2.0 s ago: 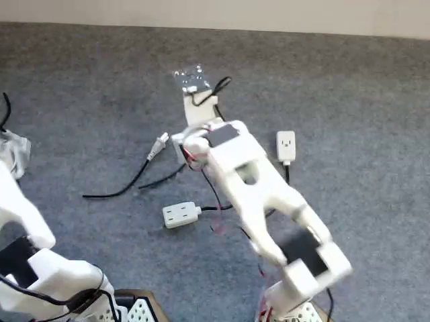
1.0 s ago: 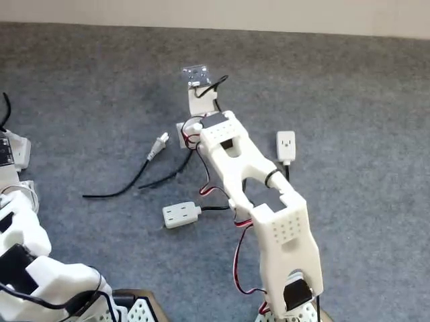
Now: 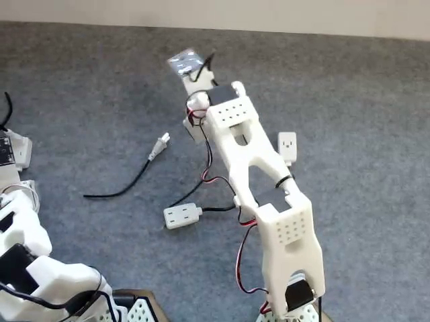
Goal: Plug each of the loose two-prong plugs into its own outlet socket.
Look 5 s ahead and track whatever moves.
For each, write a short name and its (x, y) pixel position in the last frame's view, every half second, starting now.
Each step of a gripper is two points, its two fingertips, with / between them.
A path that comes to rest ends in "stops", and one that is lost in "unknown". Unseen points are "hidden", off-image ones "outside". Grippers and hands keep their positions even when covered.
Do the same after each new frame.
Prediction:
white two-prong plug with black cord: (216, 133) (231, 145) (233, 147) (233, 146) (235, 144) (214, 130) (192, 100) (179, 62) (234, 29) (233, 26) (278, 35)
left gripper: (15, 170)/(3, 172) (15, 170)/(3, 172) (15, 170)/(3, 172) (15, 170)/(3, 172) (15, 170)/(3, 172) (51, 185)/(20, 181) (84, 197)/(41, 186) (99, 200)/(55, 184) stops
right gripper: (212, 139)/(221, 134) (227, 153)/(234, 145) (229, 155)/(236, 146) (229, 154)/(235, 145) (231, 152)/(238, 143) (211, 140)/(219, 133) (192, 114)/(202, 107) (184, 82)/(195, 76) (231, 48)/(244, 44) (229, 46)/(241, 42) (273, 50)/(286, 47)

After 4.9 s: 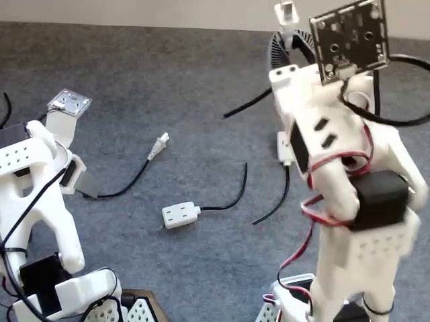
white two-prong plug with black cord: (287, 21) (242, 88) (220, 141) (201, 186) (193, 195) (187, 203) (190, 204) (197, 202) (219, 217) (232, 232) (235, 235)
left gripper: (97, 198)/(54, 182) (97, 201)/(54, 185) (100, 204)/(57, 187) (110, 204)/(66, 188) (147, 190)/(103, 181) (172, 189)/(127, 184) (179, 193)/(134, 189) (181, 196)/(136, 190) (179, 196)/(136, 191) (175, 195)/(132, 188) (175, 195)/(132, 188)
right gripper: (280, 36)/(294, 34) (242, 103)/(252, 99) (222, 156)/(231, 150) (205, 199)/(213, 192) (196, 206)/(204, 199) (189, 213)/(197, 206) (192, 215)/(200, 207) (200, 213)/(207, 205) (222, 227)/(230, 219) (236, 241)/(243, 234) (239, 244)/(246, 237)

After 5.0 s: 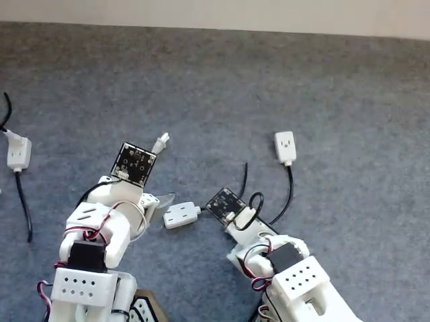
white two-prong plug with black cord: (235, 235) (231, 234) (199, 193) (193, 186) (195, 190) (198, 191) (203, 183) (207, 176) (206, 176) (206, 180) (201, 190)
left gripper: (175, 195)/(132, 188) (175, 195)/(132, 188) (176, 182)/(123, 177) (180, 179)/(125, 175) (186, 180)/(129, 177) (181, 177)/(124, 174) (133, 155)/(79, 158) (94, 138)/(44, 144) outside outside outside
right gripper: (239, 244)/(246, 237) (236, 243)/(243, 236) (205, 210)/(213, 201) (197, 201)/(205, 192) (197, 200)/(205, 192) (197, 199)/(205, 191) (198, 192)/(207, 184) (199, 186)/(207, 179) (198, 186)/(206, 178) (198, 189)/(206, 182) (195, 197)/(204, 190)

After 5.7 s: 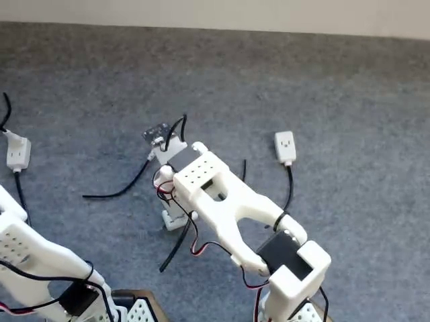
white two-prong plug with black cord: (194, 203) (196, 204) (197, 205) (196, 204) (193, 202) (168, 193) (110, 173) (52, 153) (55, 156) (67, 162) (67, 162)
white outlet socket with black cord: (181, 216) (186, 214) (188, 213) (187, 212) (183, 210) (159, 202) (103, 183) (47, 163) (44, 162) (50, 164) (50, 164)
left gripper: outside (95, 143)/(46, 138) (127, 179)/(85, 164) (164, 217)/(134, 193) (178, 218)/(159, 197) (165, 211)/(151, 193) (112, 191)/(94, 175) (58, 172)/(37, 158) (72, 139)/(36, 133) (134, 123)/(100, 120) (166, 129)/(142, 126)
right gripper: (191, 208)/(200, 201) (187, 191)/(206, 177) (222, 180)/(245, 168) (258, 181)/(281, 174) (257, 195)/(278, 190) (257, 204)/(277, 199) (257, 204)/(277, 199) (257, 204)/(277, 199) (303, 184)/(323, 184) (337, 178)/(357, 182) (320, 176)/(343, 179)

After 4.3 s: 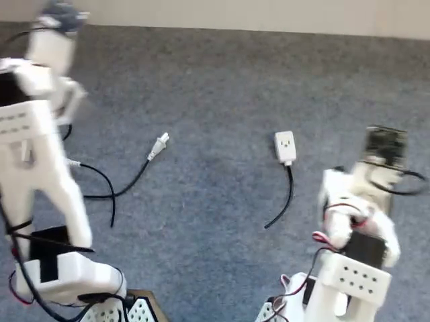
white outlet socket with black cord: (285, 147) (285, 147) (285, 147) (282, 147) (268, 147) (247, 145) (235, 144) (238, 143) (241, 142) stops
left gripper: (91, 117)/(44, 117) (198, 131)/(185, 125) (117, 127)/(77, 127) (76, 143)/(34, 139) (54, 150)/(13, 144) (46, 150)/(6, 144) (42, 150)/(1, 144) stops
right gripper: (338, 169)/(358, 173) (336, 191)/(356, 195) (296, 154)/(322, 154) (277, 150)/(301, 149) (258, 148)/(280, 145) (239, 146)/(260, 141) (228, 144)/(248, 139) (230, 142)/(251, 140) (232, 140)/(253, 141) (233, 138)/(254, 140) (233, 133)/(259, 136)

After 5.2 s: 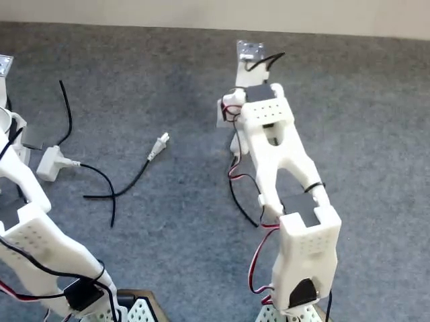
white outlet socket with black cord: (243, 140) (240, 139) (237, 139) (214, 157) (181, 194) (180, 219) stops
left gripper: (42, 150)/(1, 144) (42, 150)/(1, 144) (42, 150)/(1, 144) (42, 150)/(1, 144) (37, 154)/(1, 147) (27, 164)/(0, 156) (41, 166)/(3, 154) (56, 161)/(15, 149) stops
right gripper: (233, 131)/(262, 133) (230, 136)/(254, 137) (227, 140)/(249, 139) (205, 160)/(224, 154) (175, 202)/(190, 187) (175, 227)/(189, 211) (176, 227)/(190, 211) (181, 229)/(195, 211) (197, 234)/(213, 213) (202, 216)/(220, 197) (179, 231)/(197, 212)

